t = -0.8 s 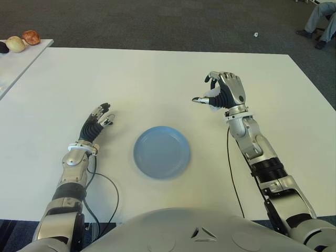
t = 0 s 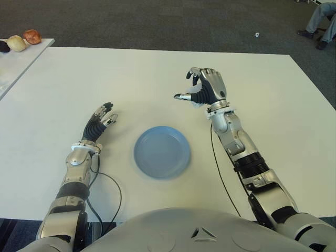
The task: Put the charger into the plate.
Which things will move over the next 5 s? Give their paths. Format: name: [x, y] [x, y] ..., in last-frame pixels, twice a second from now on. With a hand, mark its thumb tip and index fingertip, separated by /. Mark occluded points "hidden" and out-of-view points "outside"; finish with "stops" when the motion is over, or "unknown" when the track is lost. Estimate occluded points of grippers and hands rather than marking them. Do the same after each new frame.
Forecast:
white charger: [198, 96] [176, 107] [170, 115] [168, 123] [168, 131] [160, 140] [158, 143] stops
right robot hand: [174, 97]/[187, 78] [153, 108]/[165, 90] [146, 116]/[158, 99] [145, 123]/[156, 106] [146, 126]/[156, 108] [147, 129]/[154, 110] [142, 132]/[147, 106] [141, 129]/[145, 101] [153, 117]/[161, 89] [171, 103]/[186, 76] [183, 101]/[202, 83]

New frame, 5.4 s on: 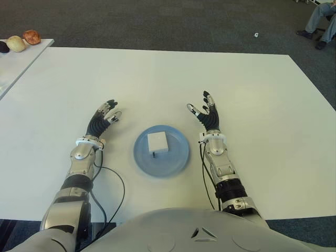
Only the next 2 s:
right robot hand: [187, 105]/[205, 91] [194, 109]/[206, 98] [192, 109]/[205, 97] stops

